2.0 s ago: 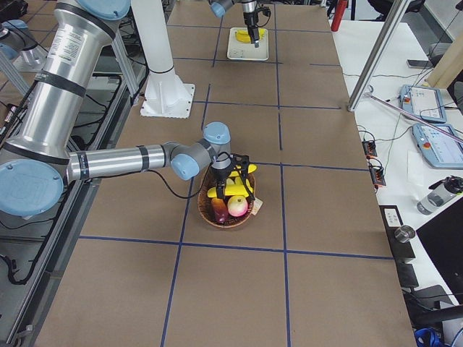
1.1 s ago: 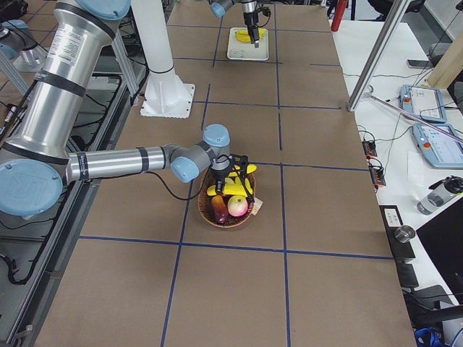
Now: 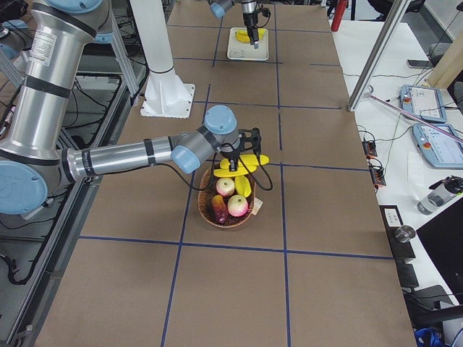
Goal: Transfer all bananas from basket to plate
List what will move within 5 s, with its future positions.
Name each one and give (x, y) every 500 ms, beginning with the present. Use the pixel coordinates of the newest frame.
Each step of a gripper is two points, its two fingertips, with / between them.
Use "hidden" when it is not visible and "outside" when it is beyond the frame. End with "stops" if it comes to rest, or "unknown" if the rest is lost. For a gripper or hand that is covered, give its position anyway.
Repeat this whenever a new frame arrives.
yellow banana: (245, 160) (248, 130) (252, 100) (254, 74) (250, 68) (247, 64) (246, 64) (247, 63) (248, 61) (250, 54) (251, 42)
robot's left gripper: (253, 45)/(257, 48) (253, 47)/(258, 48) (249, 50)/(255, 48) (251, 54)/(257, 50) (250, 59)/(257, 55) (249, 64)/(255, 60) (247, 66)/(252, 63) (248, 67)/(251, 65) (249, 65)/(251, 64) (261, 56)/(265, 56) (260, 41)/(263, 42)
robot's right gripper: (237, 154)/(237, 163) (257, 112)/(257, 120) (255, 86)/(256, 94) (243, 71)/(243, 78) (238, 65)/(239, 72) (236, 62)/(237, 70) (235, 61)/(236, 69) (235, 60)/(236, 68) (235, 51)/(235, 69) (238, 51)/(239, 70) (244, 59)/(244, 77)

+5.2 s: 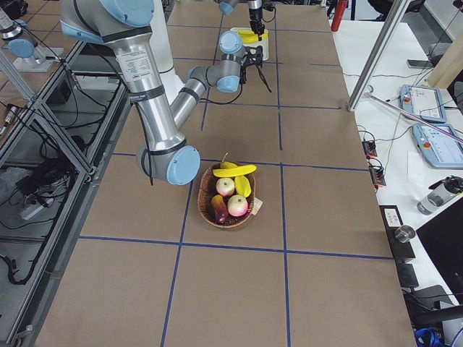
yellow banana: (234, 171) (234, 171) (234, 171) (234, 171) (234, 171) (234, 171) (234, 171) (234, 171) (235, 171) (235, 171) (239, 163)
robot's right gripper: (245, 61)/(245, 80) (246, 64)/(245, 82) (247, 65)/(246, 83) (251, 81)/(250, 99) (236, 117)/(237, 136) (231, 143)/(231, 163) (230, 157)/(228, 177) (229, 159)/(228, 178) (229, 162)/(228, 177) (229, 162)/(228, 177) (229, 165)/(229, 173)

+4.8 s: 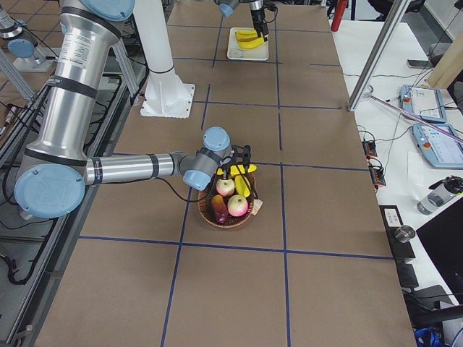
yellow banana: (235, 171) (243, 154) (251, 138) (257, 119) (255, 93) (253, 77) (250, 71) (248, 64) (249, 64) (250, 64) (250, 56)
robot's left gripper: (260, 37)/(266, 41) (260, 37)/(266, 41) (260, 38)/(266, 41) (262, 42)/(267, 45) (261, 49)/(267, 49) (253, 56)/(259, 55) (250, 60)/(256, 58) (248, 64)/(253, 63) (249, 66)/(251, 65) (250, 65)/(252, 65) (257, 57)/(259, 58)
robot's right gripper: (229, 165)/(229, 174) (230, 163)/(229, 171) (236, 148)/(235, 156) (249, 112)/(250, 120) (246, 85)/(246, 92) (241, 66)/(241, 73) (240, 63)/(240, 69) (239, 62)/(239, 69) (238, 61)/(238, 68) (236, 52)/(237, 70) (236, 55)/(236, 72)

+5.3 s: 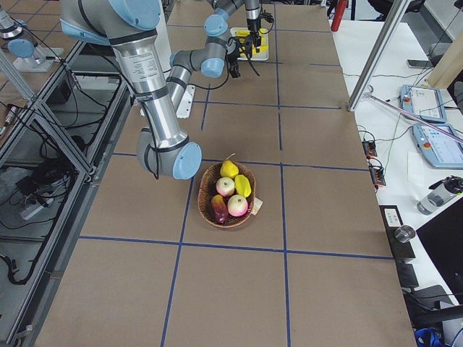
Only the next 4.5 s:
robot's left gripper: (255, 48)/(256, 50) (251, 43)/(252, 46) (253, 37)/(257, 43) (263, 22)/(265, 29) outside/(268, 2) outside stops
robot's right gripper: (240, 59)/(240, 77) (247, 68)/(246, 86) (254, 91)/(254, 107) (267, 135)/(272, 153) (269, 183)/(277, 206) (262, 205)/(269, 230) (253, 218)/(257, 244) (250, 223)/(250, 250) stops

